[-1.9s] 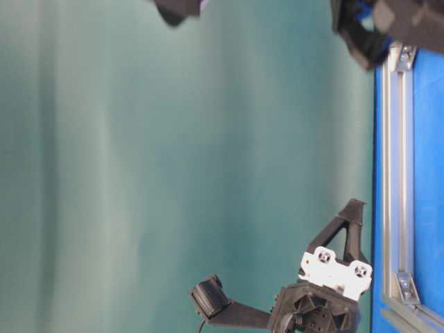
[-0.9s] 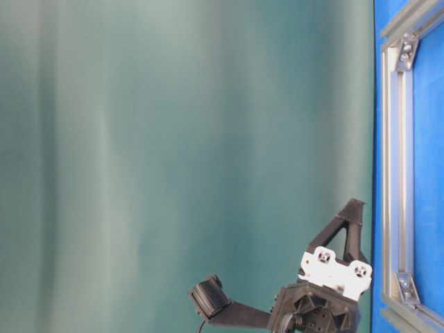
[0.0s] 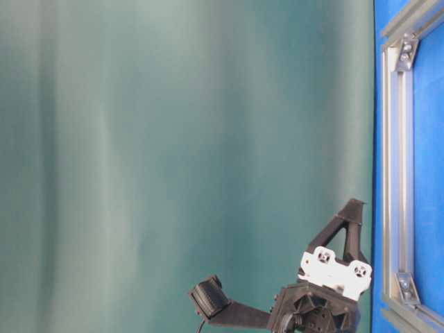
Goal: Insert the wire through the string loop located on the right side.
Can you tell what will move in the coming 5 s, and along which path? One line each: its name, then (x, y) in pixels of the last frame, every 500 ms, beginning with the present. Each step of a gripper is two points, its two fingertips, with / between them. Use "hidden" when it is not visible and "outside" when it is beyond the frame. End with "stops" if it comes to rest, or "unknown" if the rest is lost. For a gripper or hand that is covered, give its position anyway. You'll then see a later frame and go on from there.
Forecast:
left gripper: (357, 200)/(357, 200) (357, 200)/(357, 200) (357, 200)/(357, 200) (357, 200)/(357, 200) (357, 200)/(357, 200) (357, 200)/(357, 200) (355, 199)/(355, 199) (356, 195)/(356, 195) (405, 183)/(405, 183) (443, 191)/(443, 191) outside

